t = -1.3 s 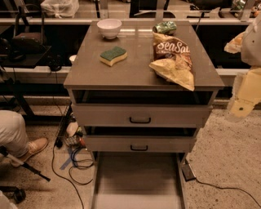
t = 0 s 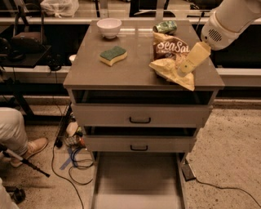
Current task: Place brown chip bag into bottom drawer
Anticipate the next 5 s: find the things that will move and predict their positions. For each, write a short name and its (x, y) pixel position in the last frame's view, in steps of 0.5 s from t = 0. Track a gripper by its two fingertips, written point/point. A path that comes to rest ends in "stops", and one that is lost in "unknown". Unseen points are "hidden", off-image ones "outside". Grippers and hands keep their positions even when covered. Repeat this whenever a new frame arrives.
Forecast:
brown chip bag: (172, 60) (172, 60) (172, 60) (172, 60) (172, 60) (172, 60) (172, 60) (171, 60) (168, 58) (181, 59) (188, 58)
robot gripper: (180, 74)/(205, 38) (180, 75)/(205, 38) (177, 67)/(208, 40) (166, 54)/(210, 45) (154, 52)/(202, 51) (149, 55)/(195, 53) (144, 58)/(188, 56) (155, 61)/(182, 59) (162, 61)/(175, 60) (178, 61)/(190, 59) (186, 59)/(197, 58)

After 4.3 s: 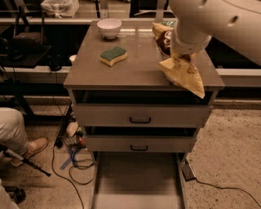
brown chip bag: (178, 59) (186, 59) (189, 63) (186, 87) (180, 137) (172, 141) (162, 153) (151, 168) (141, 183) (140, 181) (138, 176)
robot gripper: (175, 61)/(187, 60) (183, 60)/(194, 58) (186, 65)/(197, 63) (184, 90)/(194, 88) (180, 140)/(189, 137) (173, 145)/(181, 142) (163, 157)/(171, 153) (152, 171)/(160, 168) (142, 185)/(149, 182) (141, 183)/(148, 180) (139, 178)/(146, 176)

